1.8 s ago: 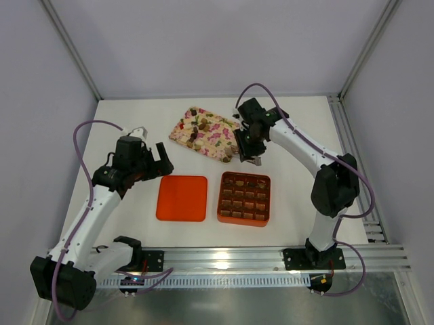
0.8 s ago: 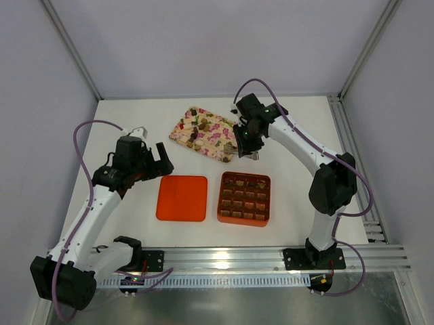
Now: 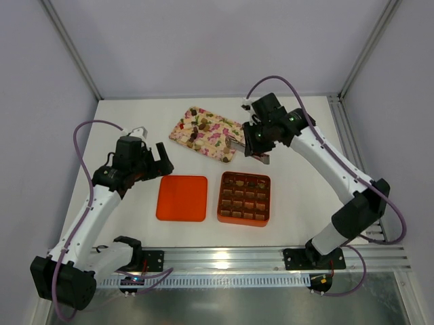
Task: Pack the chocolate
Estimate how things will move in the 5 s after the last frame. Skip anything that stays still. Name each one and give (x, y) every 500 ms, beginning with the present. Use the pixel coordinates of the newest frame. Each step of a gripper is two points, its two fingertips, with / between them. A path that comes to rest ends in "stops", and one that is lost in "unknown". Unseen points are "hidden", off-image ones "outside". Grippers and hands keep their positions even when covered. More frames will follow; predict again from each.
metal tongs: (248, 150) (256, 187) (251, 192) (248, 194) (247, 168) (244, 150) (240, 154) (239, 158) (240, 160) (239, 158) (238, 153)
brown chocolate piece: (229, 141) (233, 175) (229, 180) stops
robot's right gripper: (247, 155)/(252, 153) (256, 192)/(261, 190) (249, 199)/(254, 197) (247, 199)/(254, 196) (247, 166)/(255, 164) (238, 154)/(246, 152) (239, 158)/(247, 155) (238, 162)/(246, 158) (239, 163)/(246, 160) (239, 164)/(245, 162) (236, 155)/(242, 153)

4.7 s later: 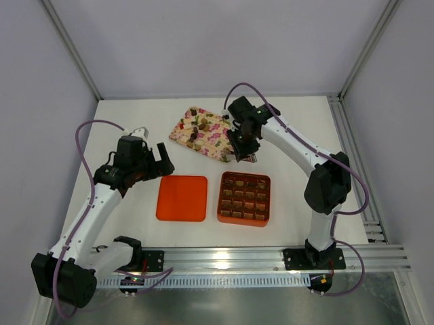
metal tongs: (239, 156) (238, 152) (249, 159) (255, 185) (258, 195) (258, 195) (249, 170) (240, 148) (238, 149) stops
round brown chocolate piece: (224, 155) (223, 149) (231, 151) (233, 174) (239, 186) (239, 191) stops
robot's right gripper: (238, 160)/(244, 158) (236, 155)/(242, 153) (247, 160)/(253, 158) (255, 189)/(260, 187) (256, 200)/(262, 198) (256, 201)/(264, 199) (255, 186)/(265, 182) (235, 151)/(244, 148) (235, 154)/(243, 152) stops

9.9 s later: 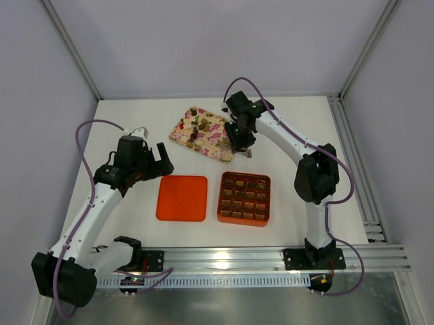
metal tongs: (237, 148) (237, 146) (239, 146) (249, 152) (259, 172) (266, 188) (269, 193) (273, 202) (273, 200) (266, 180) (246, 142)
robot's right gripper: (234, 153)/(241, 150) (235, 151)/(241, 149) (237, 151)/(243, 148) (247, 154)/(254, 152) (259, 179)/(266, 176) (265, 194)/(273, 192) (268, 197)/(276, 195) (270, 207)/(278, 204) (270, 207)/(279, 204) (262, 183)/(273, 180) (240, 146)/(249, 144)

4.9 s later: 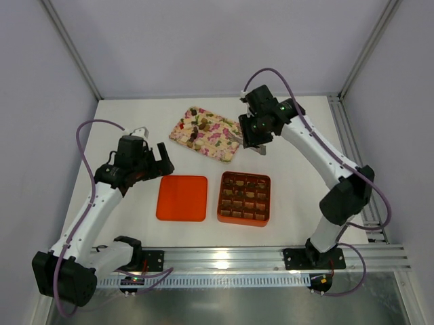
metal tongs: (247, 142) (243, 143) (243, 145) (242, 148) (240, 151) (240, 152) (240, 151) (240, 150) (241, 147) (244, 144) (250, 148)
robot's right gripper: (245, 147)/(255, 145) (240, 148)/(249, 146) (241, 149)/(250, 147) (240, 153)/(248, 151) (238, 154)/(246, 152) (238, 156)/(245, 154) (238, 155)/(246, 153) (238, 154)/(245, 153) (240, 150)/(246, 149) (240, 149)/(246, 147) (247, 150)/(253, 149)

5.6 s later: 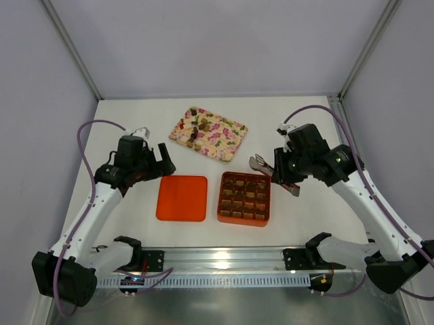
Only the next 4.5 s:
metal tongs: (275, 175) (285, 199) (285, 206) (285, 203) (285, 184) (290, 140) (291, 131) (289, 135) stops
white chocolate piece: (255, 162) (264, 185) (263, 193) stops
robot's left gripper: (152, 173)/(174, 168) (152, 173)/(174, 168) (151, 173)/(174, 168) (151, 173)/(174, 168) (151, 173)/(174, 168) (151, 173)/(174, 168) (152, 174)/(175, 168) (153, 174)/(175, 169) (152, 175)/(175, 169) (146, 187)/(166, 184)
robot's right gripper: (273, 180)/(280, 179) (283, 203)/(290, 202) (283, 210)/(290, 209) (282, 209)/(290, 208) (282, 186)/(292, 185) (287, 141)/(296, 144) (289, 131)/(297, 134) (284, 141)/(295, 143) (280, 142)/(299, 146) (269, 129)/(289, 134)

